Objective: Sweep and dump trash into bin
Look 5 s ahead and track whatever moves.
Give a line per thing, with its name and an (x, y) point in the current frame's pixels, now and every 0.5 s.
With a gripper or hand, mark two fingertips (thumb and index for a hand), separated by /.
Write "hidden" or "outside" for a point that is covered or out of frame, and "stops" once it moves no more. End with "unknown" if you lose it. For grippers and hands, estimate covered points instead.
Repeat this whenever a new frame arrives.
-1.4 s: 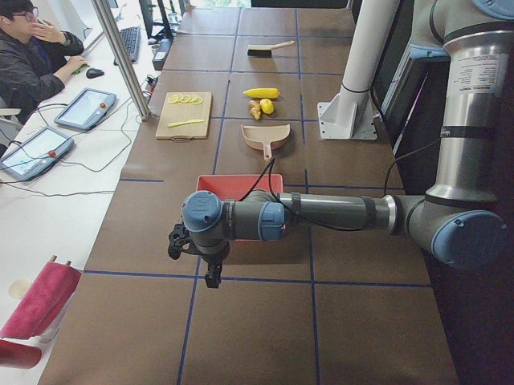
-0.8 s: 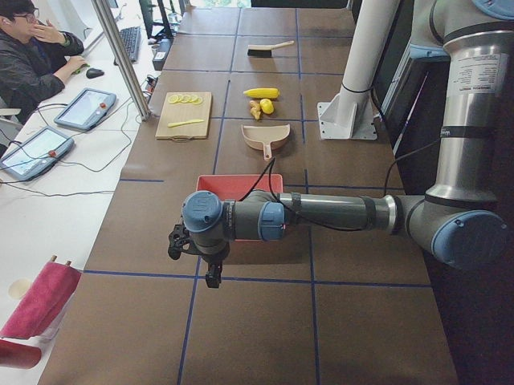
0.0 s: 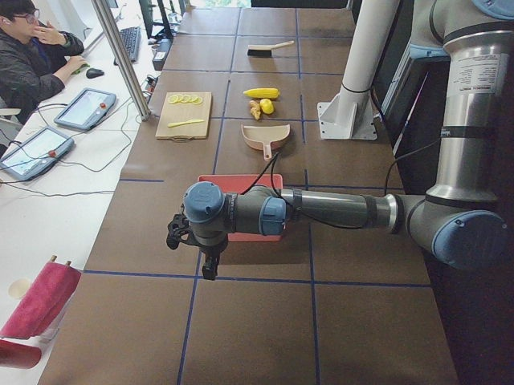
hand on the left: (82, 60)/(88, 63) (83, 60)/(89, 63) (84, 60)/(91, 63) (85, 60)/(92, 63) (85, 61)/(93, 63) (85, 61)/(93, 63) (85, 61)/(92, 63) (85, 61)/(92, 63) (85, 61)/(92, 63) (60, 46)/(66, 43) (34, 29)/(37, 21)
hand on the right: (47, 22)/(35, 26) (51, 36)/(40, 41) (54, 50)/(44, 56) (58, 65)/(49, 70) (58, 65)/(49, 71) (58, 65)/(49, 71) (58, 65)/(49, 71) (58, 65)/(49, 71) (59, 66)/(50, 71) (60, 67)/(55, 74) (62, 68)/(61, 77)
robot's left gripper: (214, 272)/(221, 243) (212, 270)/(220, 242) (202, 247)/(214, 222) (204, 209)/(220, 190) (205, 179)/(223, 164) (215, 149)/(235, 136) (222, 141)/(241, 129) stops
robot's right gripper: (261, 2)/outside (261, 2)/outside (259, 1)/outside outside (255, 3)/outside (258, 10)/(259, 5) (268, 30)/(269, 24) (275, 46)/(276, 39) (277, 50)/(279, 43) (280, 51)/(281, 47) (282, 50)/(282, 47)

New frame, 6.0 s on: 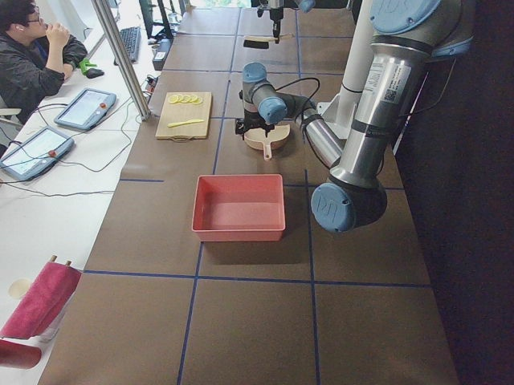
hand brush with black bristles: (262, 41) (259, 41) (257, 42) (257, 43) (257, 44) (258, 48) (259, 52) (260, 54) (261, 57) (261, 60) (263, 63)
beige dustpan: (266, 139) (266, 139) (266, 139) (266, 139) (266, 139) (263, 138) (261, 137) (258, 134) (257, 133) (261, 134) (265, 135)
hand on the left: (47, 30)/(48, 25) (28, 34)/(29, 25) (16, 36)/(16, 25) (15, 35)/(16, 23) (16, 35)/(18, 24) (37, 43)/(43, 38) (59, 50)/(67, 51) (62, 51)/(72, 55) (53, 48)/(63, 50) (43, 43)/(53, 44) (35, 40)/(45, 39)
robot's left gripper: (244, 139)/(265, 136) (255, 145)/(275, 143) (263, 150)/(283, 148) (265, 156)/(284, 155) (265, 160)/(281, 159) (268, 160)/(275, 159) (265, 160)/(271, 159) (258, 156)/(265, 155) (253, 152)/(259, 153) (258, 149)/(264, 149) (267, 151)/(273, 151)
robot's right gripper: (278, 43)/(279, 41) (274, 43)/(275, 41) (273, 43)/(274, 41) (273, 44)/(274, 42) (274, 46)/(275, 44) (274, 47)/(275, 45) (275, 52)/(276, 50) (277, 55)/(277, 53) (278, 58)/(279, 56) (278, 62)/(278, 59) (279, 63)/(279, 61)

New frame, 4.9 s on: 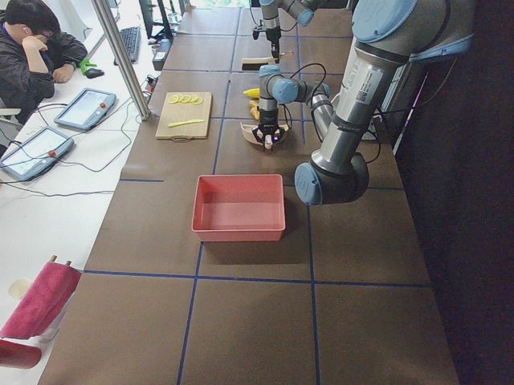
hand brush with black bristles: (262, 62) (265, 68) (268, 74) (270, 81) (271, 87) (271, 92) (271, 98) (271, 107) (271, 110) stops
yellow toy corn cob: (262, 93) (262, 93) (262, 93) (262, 94) (262, 97) (262, 102) (262, 108) (264, 116) (265, 119) stops
tan toy ginger root: (255, 109) (255, 109) (255, 109) (255, 109) (255, 110) (255, 114) (255, 118) (255, 125) stops
hand on the left: (35, 40)/(46, 38) (32, 41)/(43, 39) (30, 42)/(40, 40) (27, 41)/(38, 39) (25, 40)/(35, 36) (24, 38)/(33, 32) (22, 37)/(31, 29) (22, 36)/(31, 28) (22, 36)/(31, 29) (22, 36)/(32, 31) (26, 36)/(36, 34)
robot's right gripper: (278, 63)/(279, 60) (280, 68)/(280, 66) (286, 75)/(286, 72) (288, 80)/(288, 77) (289, 88)/(288, 85) (289, 93)/(289, 90) (290, 97)/(289, 93) (291, 104)/(290, 100) (292, 107)/(291, 104) stops

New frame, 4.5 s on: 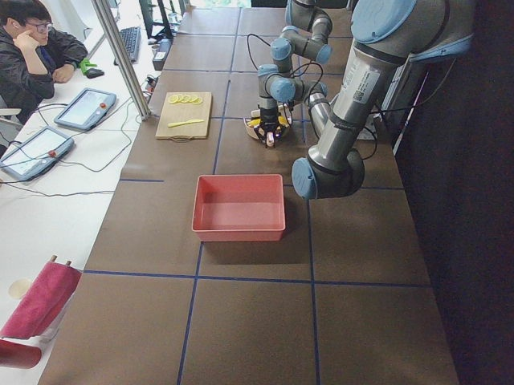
hand brush with black bristles: (271, 112) (271, 112) (268, 110) (262, 103) (257, 92) (253, 81) (249, 74) (246, 69) (244, 64) (245, 52) (247, 39)
beige dustpan: (267, 130) (267, 129) (266, 128) (266, 126) (266, 125) (266, 123) (264, 117) (261, 109) (258, 102) (257, 116) (257, 133)
yellow toy corn cob: (266, 122) (266, 122) (266, 123) (265, 122) (265, 121) (265, 119) (263, 113) (260, 104) (256, 95) (253, 109) (249, 125)
yellow toy lemon: (278, 127) (277, 127) (277, 126) (278, 125) (278, 123) (278, 121) (277, 115) (275, 107) (273, 98) (274, 113) (274, 129)
tan toy ginger root: (256, 129) (256, 129) (256, 129) (255, 128) (255, 126) (254, 123) (252, 117) (248, 109) (245, 102) (242, 116) (239, 133)
hand on the left: (22, 36)/(31, 30) (26, 36)/(36, 33) (30, 35)/(39, 35) (31, 35)/(39, 35) (32, 35)/(40, 35) (32, 34)/(40, 35) (32, 34)/(40, 34) (31, 34)/(39, 34) stops
robot's left gripper: (268, 148)/(274, 148) (266, 147)/(273, 147) (265, 151)/(271, 150) (265, 151)/(271, 151) (267, 148)/(274, 148) (267, 146)/(273, 145) (259, 143)/(266, 142) (255, 135)/(262, 134) (265, 128)/(272, 127) (262, 140)/(270, 139) (257, 163)/(266, 163)
robot's right gripper: (293, 109)/(291, 106) (293, 111)/(292, 107) (289, 108)/(288, 104) (284, 101)/(283, 98) (278, 89)/(278, 86) (272, 79)/(272, 76) (268, 73)/(268, 70) (266, 68)/(266, 65) (262, 63)/(262, 60) (258, 53)/(258, 51) (262, 40)/(262, 37)

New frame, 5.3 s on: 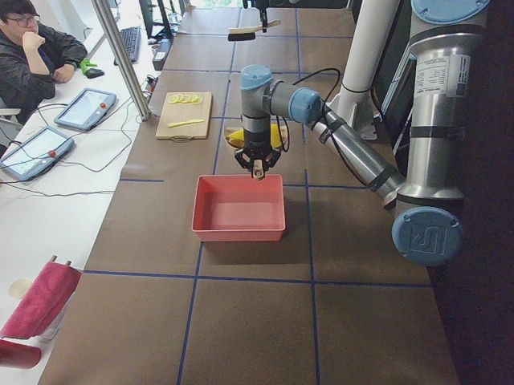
beige dustpan: (256, 142) (248, 165) (241, 189) (231, 203) (219, 208) (216, 210) (220, 211) (223, 211) (225, 200) (227, 189) (230, 173)
yellow toy corn cob: (247, 135) (240, 157) (233, 180) (225, 192) (217, 195) (217, 196) (224, 194) (230, 193) stops
yellow toy lemon: (275, 138) (267, 161) (259, 183) (250, 197) (240, 202) (240, 203) (247, 202) (255, 200) (256, 198) stops
tan toy ginger root: (237, 143) (227, 165) (216, 186) (206, 200) (196, 204) (195, 206) (202, 206) (208, 206) (209, 208) stops
robot's left gripper: (254, 175)/(263, 175) (248, 197)/(257, 196) (239, 230)/(248, 229) (228, 245)/(238, 245) (211, 247)/(222, 247) (204, 242)/(215, 242) (204, 238)/(215, 239) (207, 233)/(218, 234) (207, 232)/(218, 233) (212, 223)/(223, 224) (224, 204)/(233, 205)
robot's right gripper: (265, 33)/(264, 30) (267, 25)/(267, 23) (268, 23)/(267, 20) (270, 23)/(269, 20) (271, 23)/(270, 21) (271, 24)/(270, 22) (271, 24)/(271, 22) (272, 24)/(271, 22) (271, 25)/(271, 22) (273, 27)/(273, 25) (272, 35)/(272, 33)

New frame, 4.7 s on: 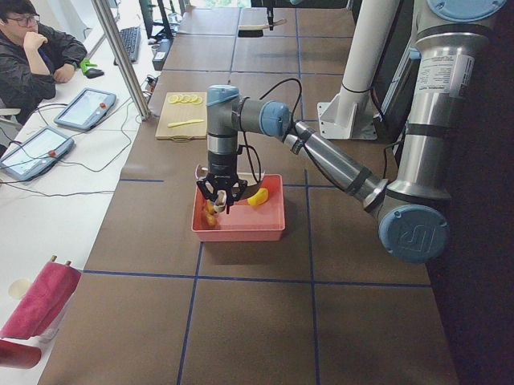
hand brush with black bristles: (256, 30) (258, 39) (260, 45) (262, 48) (263, 50) stops
beige dustpan: (228, 184) (232, 164) (231, 152) (232, 145) (236, 141) (239, 137) (245, 135) (251, 133) (257, 131) stops
robot's left gripper: (217, 214)/(227, 215) (228, 196)/(238, 196) (232, 185)/(241, 184) (232, 182)/(241, 181) (236, 179)/(245, 178) (240, 172)/(249, 171) (250, 163)/(258, 162) (255, 156)/(262, 156) (256, 154)/(263, 154) (256, 155)/(262, 155) (253, 152)/(259, 152)
robot's right gripper: (273, 29)/(273, 27) (273, 41)/(273, 39) (275, 48)/(276, 46) (278, 48)/(278, 46) (280, 50)/(280, 47) (279, 50)/(280, 46) (276, 47)/(278, 39) (266, 36)/(269, 29) (263, 32)/(267, 25) stops

